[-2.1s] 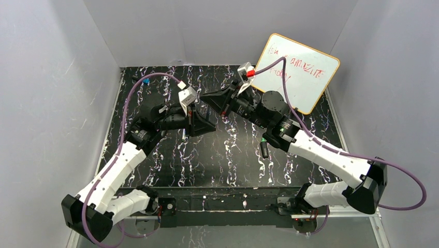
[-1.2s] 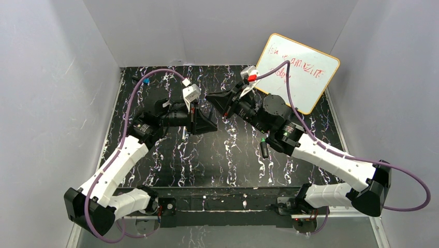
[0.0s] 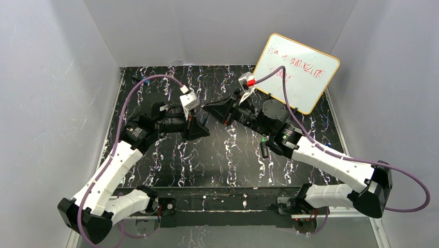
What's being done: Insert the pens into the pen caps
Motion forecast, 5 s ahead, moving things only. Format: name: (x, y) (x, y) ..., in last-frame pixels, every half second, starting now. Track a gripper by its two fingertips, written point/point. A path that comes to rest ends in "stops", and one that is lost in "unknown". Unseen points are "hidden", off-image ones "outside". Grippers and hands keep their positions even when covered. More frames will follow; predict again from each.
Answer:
thin blue pen: (204, 123) (204, 122) (203, 129) (201, 125) (200, 120) (200, 114) (201, 109) (203, 111) stops
translucent pen cap: (206, 111) (205, 109) (204, 118) (204, 112) (204, 107) (202, 101) stops
robot's left gripper: (209, 130)/(210, 131) (213, 129)/(213, 130) (210, 140)/(210, 140) (209, 135)/(209, 136) (207, 135)/(207, 135) (208, 121)/(209, 122) (212, 117)/(212, 118) (213, 121)/(213, 122) stops
robot's right gripper: (203, 108)/(204, 107) (199, 105)/(200, 104) (197, 115)/(198, 114) (196, 125)/(200, 121) (195, 125)/(205, 116) (212, 146)/(221, 135) (217, 124)/(225, 116) (205, 115)/(210, 109) (204, 102)/(207, 98) (201, 98)/(203, 94) (200, 97)/(201, 95)

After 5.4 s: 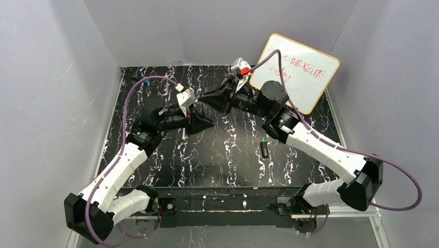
robot's right gripper: (199, 96)/(200, 95) (196, 94)/(196, 92) (197, 95)/(198, 93) (200, 95)/(201, 93) (202, 93)/(202, 92) (201, 94)/(201, 93) (200, 95)/(201, 94) (200, 98)/(201, 97) (200, 100)/(201, 99) (202, 101)/(203, 100) (210, 102)/(211, 101)

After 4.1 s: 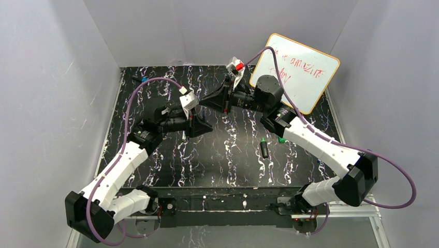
translucent pen cap: (202, 102) (205, 102) (208, 103) (209, 105) (209, 108) (206, 111) (205, 114) (202, 104) (203, 99) hidden hidden
robot's left gripper: (212, 128)/(213, 129) (214, 128)/(214, 129) (214, 128)/(214, 129) (215, 128)/(215, 128) (212, 128)/(213, 129) (211, 130)/(211, 131) (210, 132)/(211, 133) (210, 132)/(210, 132) (209, 128)/(210, 129) (205, 123)/(205, 123) (191, 119)/(192, 119)
robot's right gripper: (200, 100)/(201, 99) (202, 101)/(202, 100) (210, 102)/(211, 101) (207, 102)/(208, 101) (205, 104)/(206, 103) (204, 107)/(205, 106) (202, 110)/(203, 109) (199, 113)/(202, 111) (200, 120)/(209, 111) (226, 119)/(236, 108) (245, 135)/(255, 123)

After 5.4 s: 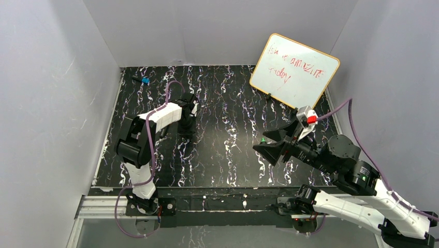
black highlighter with green tip: (264, 148) (264, 148) (264, 148) (264, 148) hidden hidden hidden (296, 152) stops
robot's left gripper: (189, 140)/(190, 140) (184, 135)/(190, 136) (223, 116)/(231, 119) (250, 146)/(257, 149) (260, 144)/(269, 146) (258, 146)/(266, 148) (253, 149)/(253, 149) (235, 148)/(239, 149) (208, 123)/(214, 124) (203, 123)/(208, 124) (199, 122)/(204, 123)
robot's right gripper: (253, 145)/(262, 132) (250, 146)/(259, 134) (256, 141)/(269, 130) (292, 138)/(305, 131) (292, 142)/(305, 135) (292, 142)/(305, 136) (293, 141)/(307, 136) (295, 137)/(313, 140) (260, 150)/(278, 152) (238, 114)/(254, 115) (282, 144)/(294, 153)

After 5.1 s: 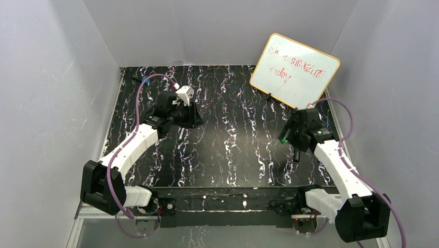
black highlighter with green tip: (296, 152) (296, 152) (296, 152) (295, 150) (290, 146) (283, 139) (275, 126) (268, 111) (249, 111) (234, 119) (230, 114)
green cap: (282, 138) (282, 138) (282, 138) (282, 138) (279, 137) (273, 135) (267, 134) (261, 135) stops
robot's left gripper: (198, 122)/(203, 122) (199, 124)/(204, 124) (198, 123)/(204, 124) (198, 123)/(204, 124) (198, 123)/(203, 124) (198, 123)/(203, 124) (198, 123)/(203, 124) (198, 123)/(203, 124) (207, 123)/(212, 126) (223, 127)/(229, 130) (224, 116)/(231, 119)
robot's right gripper: (279, 137)/(293, 145) (286, 144)/(297, 153) (293, 139)/(304, 146) (292, 144)/(303, 151) (293, 145)/(301, 151) (296, 143)/(298, 144) (285, 132)/(288, 134) (265, 130)/(268, 131) (270, 100)/(273, 101) (243, 109)/(247, 110) (232, 114)/(235, 114)

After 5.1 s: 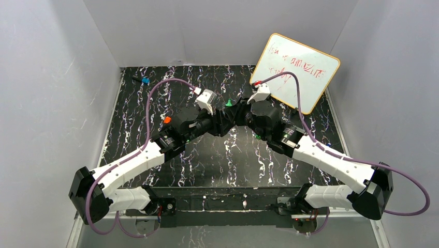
black highlighter with green tip: (229, 113) (227, 112) (225, 112) (223, 113) (220, 117) (211, 126) (207, 132) stops
robot's left gripper: (228, 120)/(235, 123) (227, 119)/(233, 121) (226, 119)/(232, 121) (227, 118)/(228, 119) (223, 126)/(225, 127) (211, 140)/(213, 140) (209, 139)/(210, 140) stops
robot's right gripper: (227, 109)/(230, 109) (225, 109)/(228, 109) (222, 108)/(226, 108) (220, 108)/(224, 109) (229, 111)/(240, 111) (262, 126)/(272, 128) (260, 129)/(265, 131) (258, 127)/(263, 129) (259, 129)/(264, 131) (257, 130)/(262, 132) (254, 130)/(258, 130)

